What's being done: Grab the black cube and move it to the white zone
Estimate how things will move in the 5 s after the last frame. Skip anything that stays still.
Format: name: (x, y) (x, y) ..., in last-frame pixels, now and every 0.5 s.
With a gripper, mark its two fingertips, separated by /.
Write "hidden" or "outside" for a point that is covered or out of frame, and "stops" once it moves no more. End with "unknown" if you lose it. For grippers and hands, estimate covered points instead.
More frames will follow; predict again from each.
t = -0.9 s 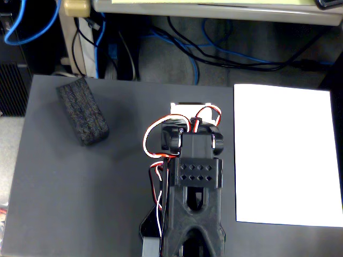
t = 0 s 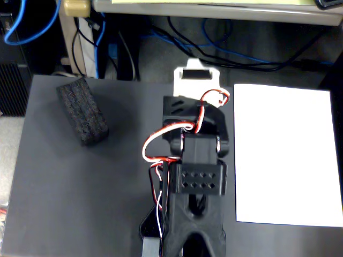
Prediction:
black foam block: (83, 111) (83, 111) (83, 111) (83, 111) (83, 111) (83, 111) (83, 111) (84, 109) (85, 108) (81, 108) (87, 105)
robot gripper: (193, 59)/(193, 82) (185, 66)/(187, 93) (113, 56)/(124, 77) (92, 70)/(107, 79) (59, 73)/(103, 71) (53, 90)/(109, 77) (59, 114)/(109, 93) (54, 119)/(106, 97) (51, 114)/(104, 95) (53, 113)/(106, 94) (67, 118)/(107, 99)

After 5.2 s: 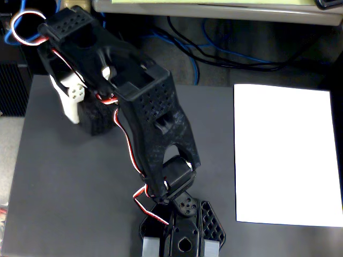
black foam block: (92, 103) (96, 68) (243, 44) (286, 64) (296, 95) (303, 120) (305, 125) (306, 130) stops
robot gripper: (76, 123)/(108, 102) (74, 77)/(115, 65) (227, 26)/(243, 60) (275, 43)/(285, 84) (288, 77)/(298, 112) (293, 101)/(303, 130) (270, 84)/(277, 109) (247, 67)/(252, 88) (228, 72)/(232, 90) (212, 91)/(215, 107) (196, 111)/(198, 123)

